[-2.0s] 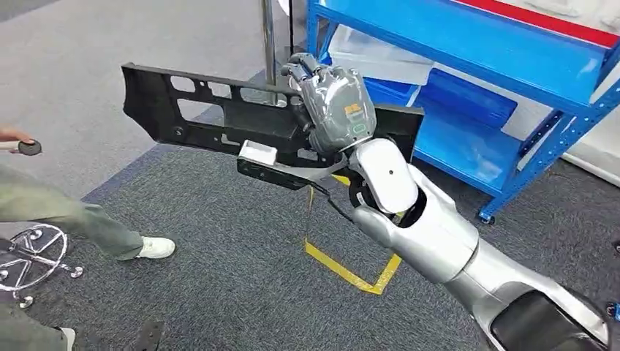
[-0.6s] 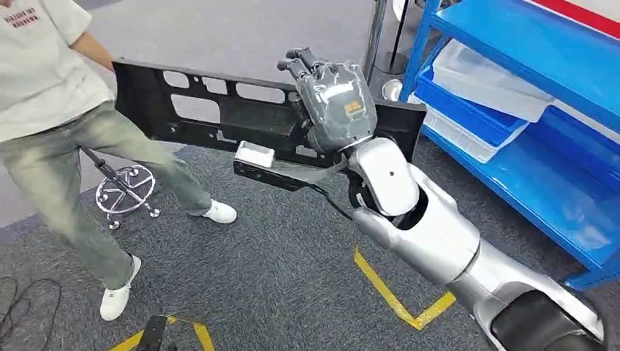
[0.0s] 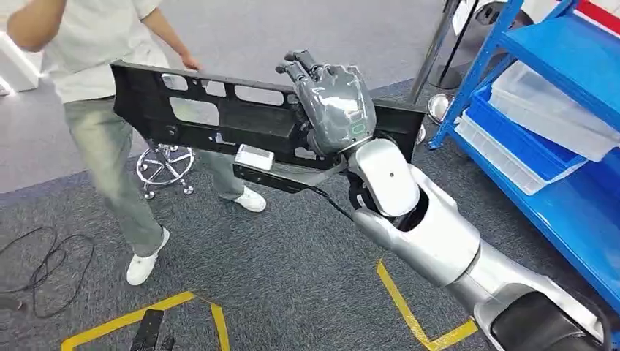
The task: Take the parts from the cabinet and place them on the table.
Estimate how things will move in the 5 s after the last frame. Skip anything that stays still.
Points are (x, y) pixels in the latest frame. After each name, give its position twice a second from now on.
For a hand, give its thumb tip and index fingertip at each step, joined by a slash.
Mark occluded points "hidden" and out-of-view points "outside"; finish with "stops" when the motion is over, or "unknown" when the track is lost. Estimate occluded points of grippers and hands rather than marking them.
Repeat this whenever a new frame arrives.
human hand on the left: outside outside outside outside outside outside outside outside (232, 0)/(241, 4) (223, 1)/(231, 8) (219, 1)/(227, 11)
human hand on the right: (202, 71)/(195, 79) (241, 70)/(232, 75) (264, 65)/(257, 71) (287, 61)/(282, 68) (294, 58)/(290, 65) (295, 57)/(293, 65) (299, 60)/(296, 67) (297, 69)/(294, 76) (300, 74)/(296, 82) (303, 80)/(297, 87) (304, 85)/(297, 91)

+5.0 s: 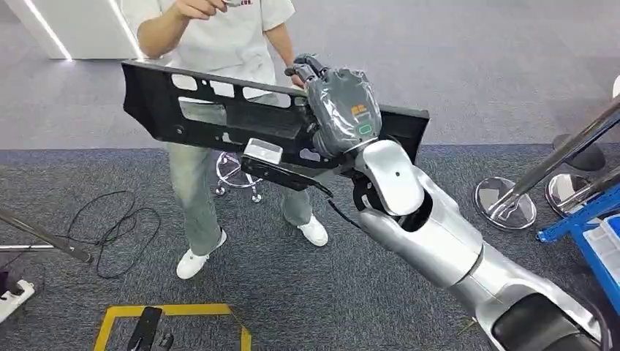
long black panel with cutouts: (274, 120) (271, 117) (266, 113) (270, 115) (267, 115) (271, 120) (271, 122) (271, 124) (271, 121) (268, 118) (262, 117)
left robot hand: (169, 335)/(155, 346) (170, 334)/(156, 345) (161, 334)/(148, 345) (163, 336)/(150, 347) (162, 338)/(149, 348) (164, 341)/(151, 350) (164, 342)/(150, 350) (164, 346)/(150, 350) (162, 347)/(148, 350) (159, 346)/(145, 350) outside
human hand on the left: (219, 1)/(227, 11) (209, 3)/(215, 14) (213, 3)/(220, 13) (224, 4)/(231, 14) (251, 3)/(258, 13) (268, 2)/(275, 11) (310, 3)/(318, 13) (348, 3)/(354, 14) (404, 7)/(406, 22) (471, 15)/(471, 34) (533, 35)/(532, 51)
human hand on the right: (304, 85)/(297, 91) (305, 85)/(298, 92) (305, 82)/(299, 89) (314, 84)/(308, 92) (325, 84)/(320, 92) (344, 88)/(339, 96) (373, 99)/(368, 106) (406, 109)/(401, 117) (448, 127)/(448, 138) (493, 152)/(499, 165) (541, 184)/(548, 198)

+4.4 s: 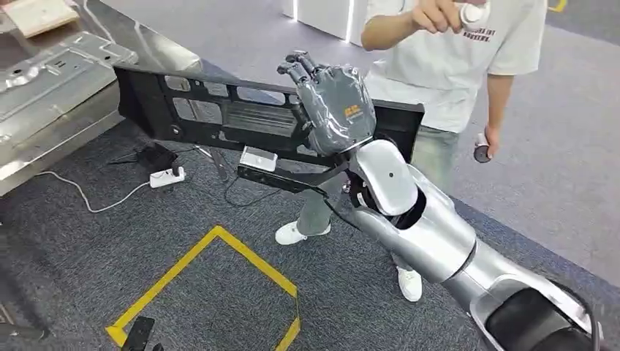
long black panel with cutouts: (269, 118) (263, 117) (257, 116) (254, 116) (256, 119) (257, 122) (258, 125) (264, 130) (333, 113) (402, 97) (423, 102)
right robot hand: (294, 99)/(280, 70) (291, 98)/(277, 68) (288, 97)/(275, 66) (286, 98)/(274, 66) (288, 99)/(275, 68) (289, 102)/(275, 71) (289, 106)/(275, 76) (295, 111)/(284, 82) (357, 93)/(349, 64) (419, 76)/(414, 45) (443, 78)/(436, 46)
human hand on the left: (459, 11)/(458, 31) (521, 31)/(520, 48) (582, 52)/(582, 65) (619, 64)/(619, 75) outside outside outside outside outside outside outside
human hand on the right: (483, 145)/(489, 159) (531, 178)/(538, 191) (580, 210)/(587, 224) (608, 229)/(616, 243) outside outside outside outside outside outside outside

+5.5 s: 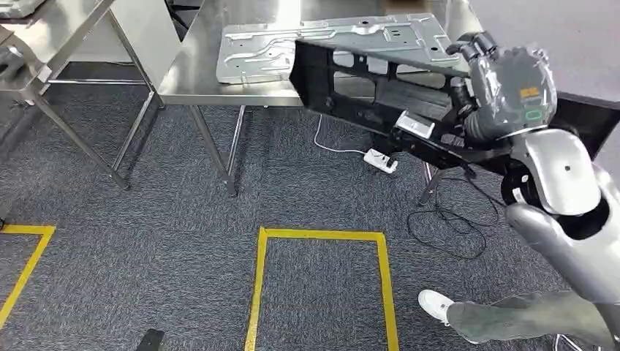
long black panel with cutouts: (451, 109) (466, 110) (472, 106) (480, 110) (488, 107) (495, 105) (500, 106) (501, 115) (502, 125) (502, 132) (504, 135)
right robot hand: (457, 82)/(449, 50) (472, 86)/(465, 54) (478, 82)/(470, 49) (488, 81)/(481, 50) (495, 82)/(487, 49) (505, 79)/(498, 47) (508, 82)/(500, 50) (508, 90)/(500, 59) (509, 99)/(501, 69) (511, 104)/(502, 74) (512, 108)/(504, 79)

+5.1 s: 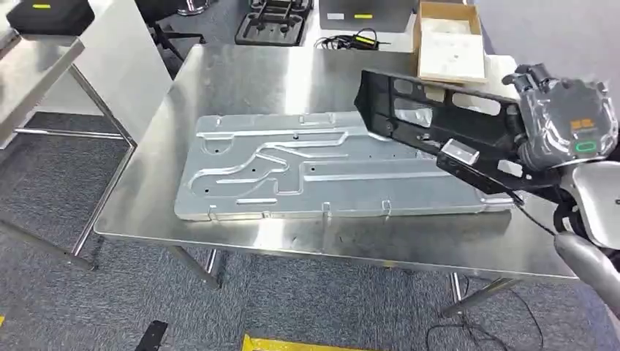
long black panel with cutouts: (505, 135) (500, 150) (513, 162) (527, 173) (540, 184) (551, 193) (547, 190) (545, 183) (547, 179) (547, 174) (543, 165)
right robot hand: (512, 110)/(505, 80) (513, 127)/(506, 99) (533, 139)/(527, 110) (554, 151)/(548, 122) (573, 165)/(570, 133) (588, 183)/(593, 141) (593, 189)/(604, 143) (583, 196)/(596, 136) (574, 181)/(584, 113) (543, 166)/(551, 94) (518, 150)/(526, 78)

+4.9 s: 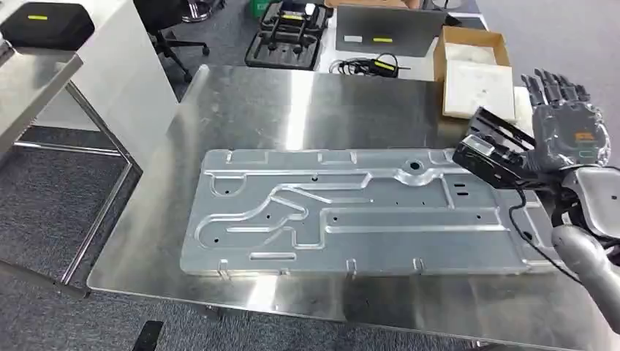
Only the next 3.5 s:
long black panel with cutouts: (547, 170) (540, 153) (541, 141) (534, 127) (531, 115) (525, 100) (518, 83) (511, 64)
right robot hand: (518, 153)/(524, 78) (541, 134)/(554, 77) (578, 129)/(597, 80) (583, 142)/(614, 87) (582, 139)/(617, 75) (576, 124)/(608, 57) (568, 111)/(596, 49) (561, 103)/(585, 46)

